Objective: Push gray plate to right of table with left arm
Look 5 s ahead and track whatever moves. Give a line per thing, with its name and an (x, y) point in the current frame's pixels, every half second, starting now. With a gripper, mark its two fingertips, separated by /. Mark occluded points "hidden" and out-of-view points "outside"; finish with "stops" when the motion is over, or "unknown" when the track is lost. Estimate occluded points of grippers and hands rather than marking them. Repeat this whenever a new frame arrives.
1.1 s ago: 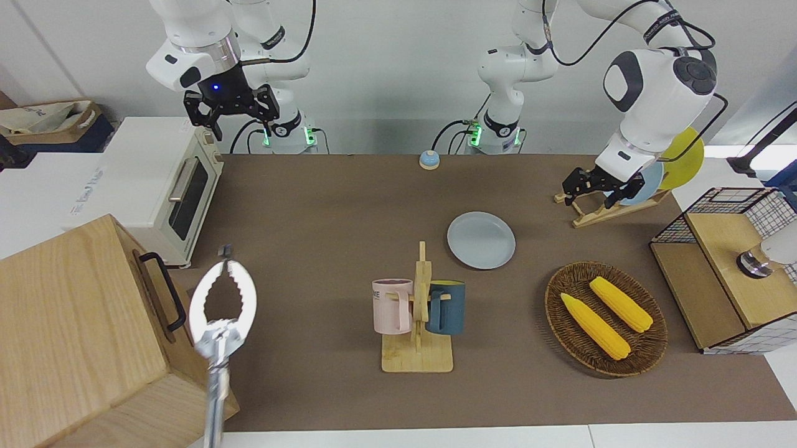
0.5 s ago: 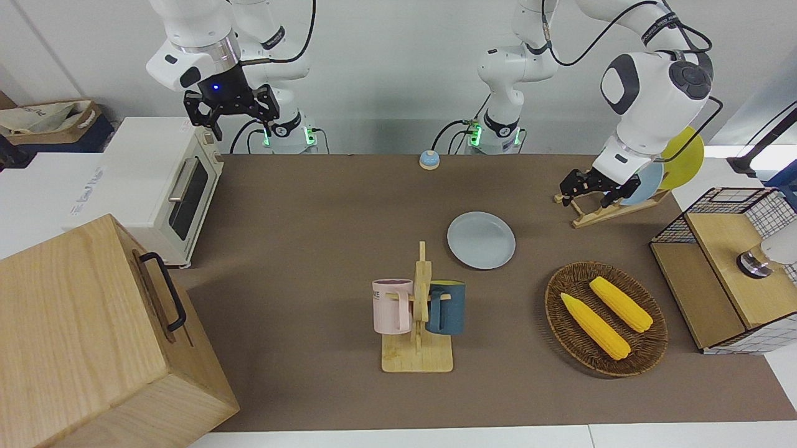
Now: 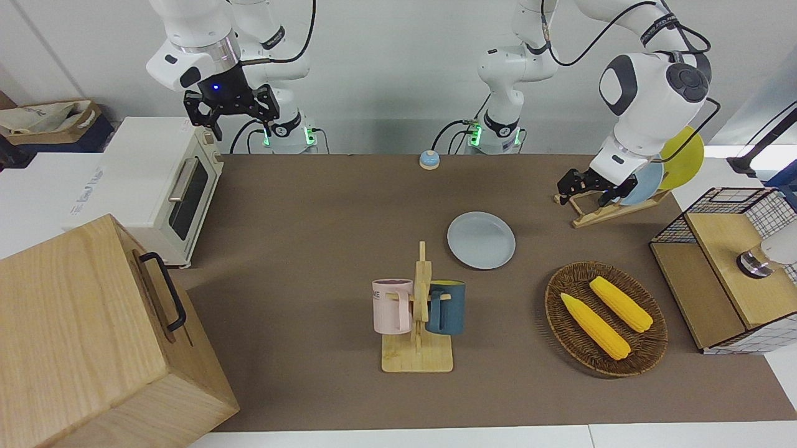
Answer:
gray plate: (481, 240) (481, 240) (481, 240) (481, 240) (481, 240) (481, 240) (480, 240) (476, 238) (455, 235) (432, 233) (406, 229)
robot's left gripper: (563, 202)/(599, 203) (553, 202)/(588, 204) (539, 210)/(573, 210) (515, 220)/(546, 219) (505, 228)/(535, 227) (496, 232)/(525, 231) (505, 235)/(509, 234) (503, 235)/(505, 235) (485, 232)/(486, 232) (459, 228)/(461, 228) (432, 224)/(433, 224)

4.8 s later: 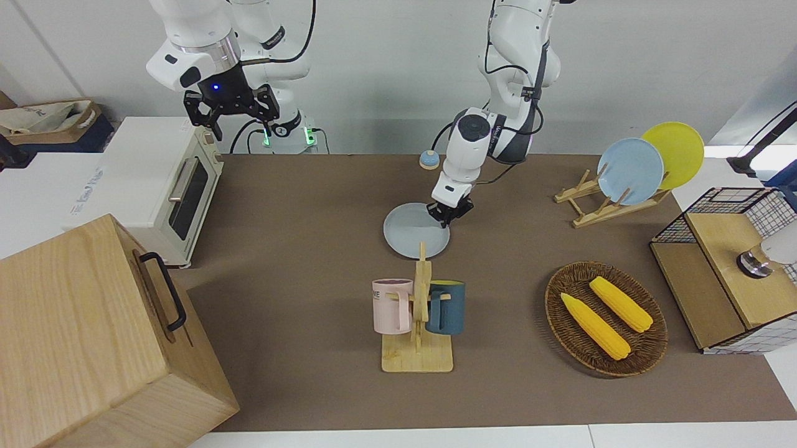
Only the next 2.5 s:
gray plate: (416, 230) (391, 228) (357, 225) stops
robot's left gripper: (443, 226)/(444, 226) (420, 223)/(421, 223) (386, 219)/(387, 218) (374, 221)/(394, 215) (396, 217)/(428, 209) (482, 215)/(519, 209)

